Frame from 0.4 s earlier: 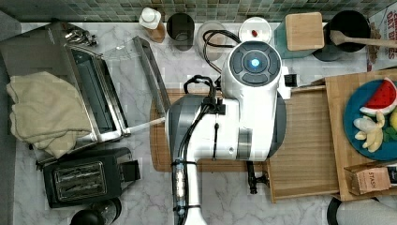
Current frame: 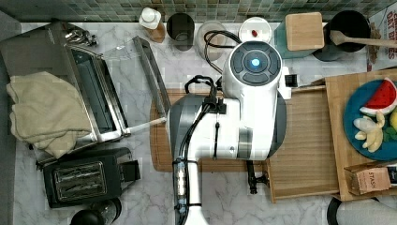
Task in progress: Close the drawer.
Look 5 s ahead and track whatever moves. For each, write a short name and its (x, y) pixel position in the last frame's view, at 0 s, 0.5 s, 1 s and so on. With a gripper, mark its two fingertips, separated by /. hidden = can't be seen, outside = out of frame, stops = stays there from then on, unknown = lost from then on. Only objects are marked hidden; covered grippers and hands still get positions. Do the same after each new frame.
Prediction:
wooden drawer with black handle: (295, 144) (295, 144) (295, 144) (295, 144) (295, 144) (295, 144) (295, 144) (311, 142) (334, 139) (356, 137) (361, 136)
gripper: (238, 104)/(234, 100) (234, 108)/(229, 105) (222, 112)/(216, 111) (211, 128)/(206, 127) (219, 144)/(214, 144) (229, 148)/(224, 149) (244, 148)/(240, 149) (260, 147)/(255, 148) (291, 141)/(287, 142) (311, 138)/(306, 138) (311, 137)/(306, 138)

